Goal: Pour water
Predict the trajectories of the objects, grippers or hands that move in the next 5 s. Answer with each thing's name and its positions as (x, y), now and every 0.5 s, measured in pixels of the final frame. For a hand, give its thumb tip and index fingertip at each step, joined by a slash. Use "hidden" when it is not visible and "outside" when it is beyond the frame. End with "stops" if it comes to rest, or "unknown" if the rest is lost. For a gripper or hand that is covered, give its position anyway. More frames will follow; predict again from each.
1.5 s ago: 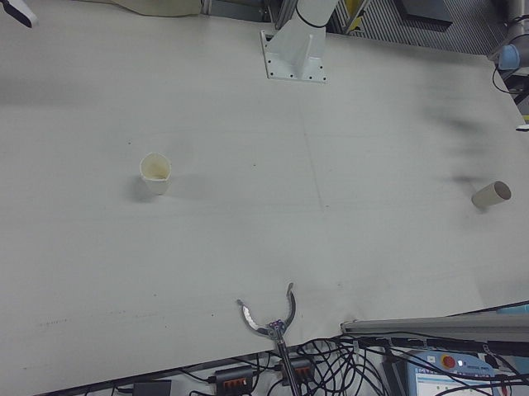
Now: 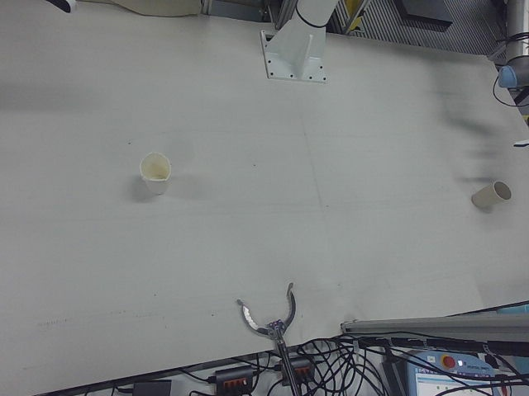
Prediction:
left robot hand: (73, 10)/(0, 70) (76, 13)/(0, 77) (77, 20)/(0, 87) (68, 56)/(0, 133) (67, 62)/(0, 140) (68, 65)/(0, 144) (71, 66)/(0, 145) (72, 67)/(0, 146) (73, 67)/(0, 146) (75, 68)/(0, 147) (76, 71)/(0, 151)
right robot hand: (513, 145)/(527, 181) (515, 149)/(527, 185) (517, 153)/(527, 190) (509, 163)/(527, 202) (497, 169)/(526, 208) (484, 174)/(523, 214) (477, 180)/(511, 217) (476, 181)/(503, 215) (475, 182)/(496, 212) (474, 182)/(491, 207) (475, 179)/(491, 198)

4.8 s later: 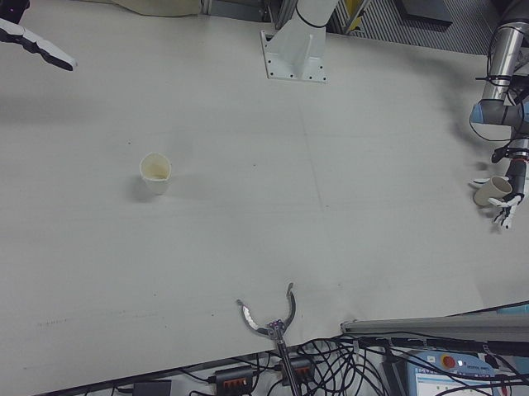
beige paper cup: (493, 191) (498, 185) (504, 180) (509, 176) (511, 175) stops
left robot hand: (75, 68)/(0, 147) (79, 78)/(0, 161) (82, 89)/(0, 174) (83, 101)/(0, 189) (76, 122)/(6, 209) (98, 139)/(35, 219) (120, 155)/(63, 229) (140, 164)/(91, 232) (158, 161)/(118, 223) (176, 157)/(145, 214) (177, 155)/(150, 210)
right robot hand: (474, 181)/(489, 200) (477, 176)/(493, 194) (480, 172)/(497, 189) (483, 168)/(501, 185) (484, 168)/(503, 184) stops

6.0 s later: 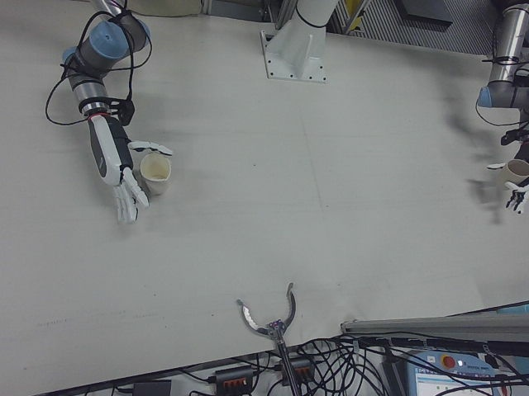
white paper cup: (155, 173) (155, 173) (156, 173) (156, 173) (156, 173) (159, 172) (162, 170) (162, 168) (160, 166) (142, 170) (124, 174)
beige paper cup: (514, 174) (514, 174) (514, 174) (514, 174) (514, 174) (514, 174) (514, 174) (514, 173) (513, 172) (495, 176) (476, 181)
left robot hand: (172, 153)/(147, 206) (175, 152)/(151, 205) (175, 154)/(152, 206) (176, 158)/(154, 207) (176, 161)/(155, 208) (174, 158)/(166, 200) (172, 155)/(178, 193) (170, 154)/(182, 184) (167, 153)/(183, 175) (152, 158)/(166, 181) (136, 162)/(148, 186)
right robot hand: (487, 167)/(506, 182) (486, 167)/(505, 183) (486, 167)/(505, 183) (487, 167)/(506, 183) (487, 167)/(506, 183) (487, 167)/(506, 183) (487, 167)/(506, 182) (487, 166)/(506, 181) (486, 165)/(505, 180) (468, 168)/(484, 184) (450, 172)/(462, 187)

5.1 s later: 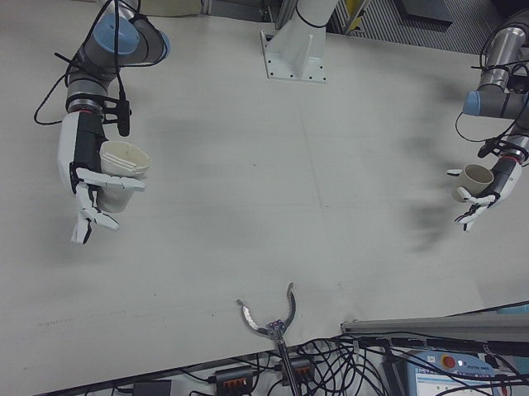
white paper cup: (121, 175) (150, 177) (181, 175) (226, 147) (271, 118) (307, 98) (319, 100) (331, 102) (276, 118) (213, 134) (185, 143)
beige paper cup: (473, 181) (435, 170) (400, 159) (380, 152) (360, 146) (344, 141) (340, 140) (335, 138) (390, 152) (452, 168) (489, 176)
left robot hand: (133, 163)/(145, 187) (161, 165)/(174, 188) (190, 164)/(206, 186) (236, 136)/(254, 159) (281, 108)/(302, 131) (317, 89)/(342, 113) (330, 91)/(358, 118) (342, 93)/(375, 122) (286, 111)/(311, 136) (224, 131)/(239, 151) (195, 141)/(206, 159)
right robot hand: (447, 172)/(459, 188) (413, 161)/(420, 178) (381, 150)/(383, 168) (363, 145)/(363, 161) (345, 141)/(343, 155) (331, 137)/(327, 150) (326, 135)/(322, 148) (321, 134)/(318, 146) (373, 149)/(373, 160) (430, 165)/(434, 175) (467, 173)/(474, 182)

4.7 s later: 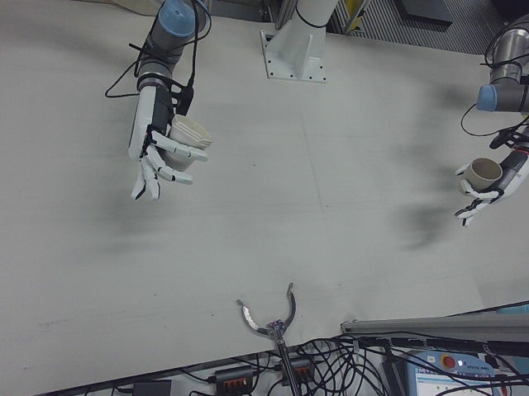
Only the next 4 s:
beige paper cup: (479, 176) (497, 175) (514, 175) (522, 177) (525, 181) (527, 184) (519, 191) (508, 198) (502, 202)
right robot hand: (456, 172)/(462, 181) (476, 174)/(483, 182) (495, 175)/(505, 182) (503, 175)/(516, 187) (504, 174)/(522, 194) (506, 173)/(527, 201) (507, 173)/(527, 204) stops

